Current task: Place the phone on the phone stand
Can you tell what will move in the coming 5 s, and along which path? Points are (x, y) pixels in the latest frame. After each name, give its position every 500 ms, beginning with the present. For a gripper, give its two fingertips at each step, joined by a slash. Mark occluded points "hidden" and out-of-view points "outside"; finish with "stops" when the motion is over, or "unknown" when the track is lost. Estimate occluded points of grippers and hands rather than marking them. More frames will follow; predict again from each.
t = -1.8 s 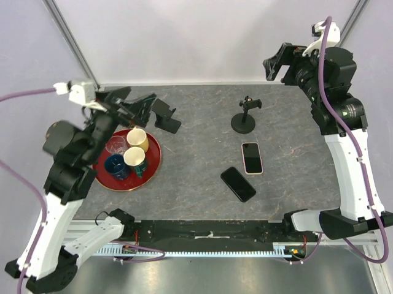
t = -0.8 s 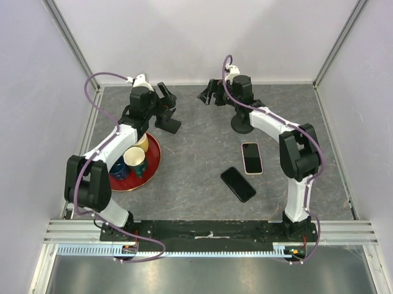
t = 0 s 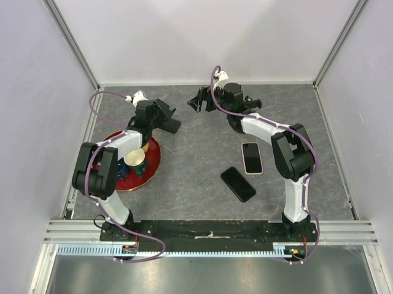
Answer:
black folding phone stand: (166, 116) (166, 115) (168, 112) (186, 119) (185, 118) (183, 121) (183, 121) (184, 121) (185, 124) (186, 152) (177, 178)
robot's left gripper: (158, 117)/(166, 112) (161, 111)/(166, 108) (169, 107)/(169, 107) (186, 115)/(186, 115) (185, 115)/(185, 115) (176, 124)/(183, 123) (165, 114)/(174, 115) (165, 114)/(173, 115) (164, 111)/(172, 113) (157, 107)/(166, 109) (153, 106)/(162, 109)
robot's right gripper: (190, 102)/(204, 98) (190, 103)/(204, 98) (190, 104)/(205, 98) (190, 109)/(204, 102) (189, 113)/(202, 106) (185, 107)/(198, 102) (179, 114)/(192, 108) (177, 117)/(185, 111) (179, 117)/(179, 117) (183, 135)/(183, 135) (177, 185)/(177, 185)

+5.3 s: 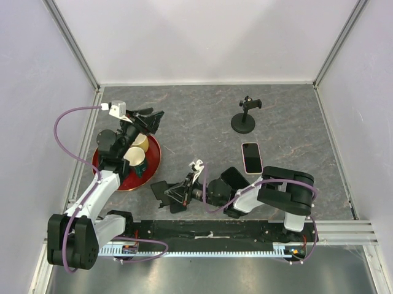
black folding phone stand: (168, 197) (172, 196) (177, 197) (179, 199) stops
robot's left gripper: (153, 108)/(162, 110) (153, 108)/(162, 111) (154, 108)/(163, 111) (154, 109)/(163, 111) (154, 109)/(163, 111) (154, 109)/(163, 112) (156, 111)/(166, 114) (160, 110)/(170, 115) (167, 113)/(176, 118) (170, 116)/(178, 122) (171, 116)/(178, 123)
robot's right gripper: (166, 190)/(166, 190) (172, 190)/(172, 190) (179, 192)/(179, 192) (180, 196)/(180, 196) (184, 197)/(184, 196) (191, 203)/(198, 195) (201, 172)/(217, 164) (231, 165)/(250, 158) (241, 149)/(260, 148) (242, 144)/(260, 145) (245, 154)/(264, 155)

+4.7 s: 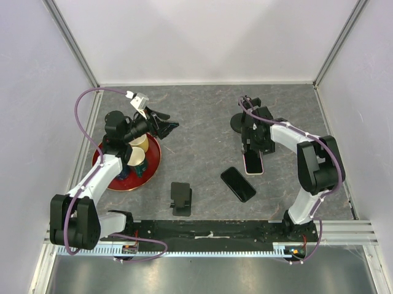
phone in pale pink case: (253, 159) (253, 159) (252, 159) (254, 154) (251, 146) (212, 153) (210, 152) (209, 149) (208, 143) (210, 130) (203, 119)
robot's left gripper: (170, 116)/(178, 123) (171, 116)/(179, 123) (171, 116)/(179, 123) (171, 116)/(179, 123) (173, 113)/(180, 119) (192, 121)/(196, 125) (202, 127)/(202, 133) (204, 129)/(203, 136) (207, 138)/(206, 139) (202, 128)/(203, 128) (192, 117)/(192, 117)
robot's right gripper: (245, 152)/(264, 153) (243, 159)/(263, 159) (246, 159)/(261, 159) (246, 158)/(262, 157) (246, 147)/(262, 145) (209, 155)/(222, 141) (205, 158)/(217, 143) (210, 155)/(221, 140) (209, 148)/(221, 133) (220, 146)/(239, 133) (220, 130)/(231, 128)

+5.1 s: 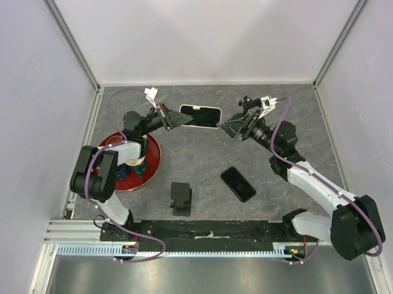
phone in pale pink case: (201, 116) (203, 117) (203, 116) (206, 117) (205, 118) (214, 125) (206, 162) (189, 188) (182, 190) (180, 190) (179, 190)
robot's left gripper: (192, 117)/(192, 117) (194, 117)/(194, 117) (194, 116)/(194, 116) (197, 118)/(197, 118) (197, 117)/(197, 117) (176, 110)/(180, 117) (166, 108)/(174, 114) (159, 107)/(168, 111) (158, 107)/(167, 111) (160, 109)/(169, 113) (160, 109)/(170, 113)
robot's right gripper: (218, 123)/(227, 120) (216, 118)/(222, 116) (220, 117)/(230, 115) (214, 120)/(217, 117) (216, 117)/(216, 117) (224, 122)/(225, 121) (209, 159)/(209, 158) (185, 181)/(185, 179) (181, 183)/(181, 181) (179, 182)/(179, 181) (177, 182)/(177, 181)

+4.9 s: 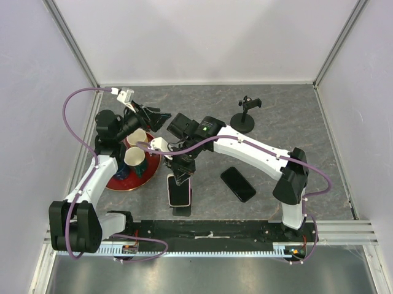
robot's right gripper: (178, 182)/(178, 181) (177, 183)/(177, 181) (179, 183)/(179, 181) (180, 184)/(181, 177) (178, 187)/(181, 169) (182, 186)/(185, 172) (180, 186)/(183, 175) (180, 188)/(182, 177) (179, 189)/(184, 167) (206, 119)/(227, 111) (241, 106)/(255, 105)

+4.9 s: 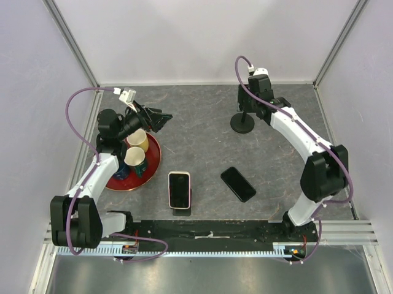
black round-base phone holder: (245, 116) (244, 116) (243, 116) (243, 116) (243, 116) (243, 116) (243, 116) (243, 116) (235, 119) (215, 136) (211, 140)
robot's right gripper: (241, 105)/(256, 104) (244, 105)/(252, 104) (239, 108)/(243, 107) (231, 112)/(231, 112) (252, 100)/(267, 99) (248, 104)/(262, 101) (246, 105)/(256, 103) (247, 106)/(253, 104) (241, 109)/(245, 107) (218, 126)/(222, 124) (217, 138)/(234, 129)

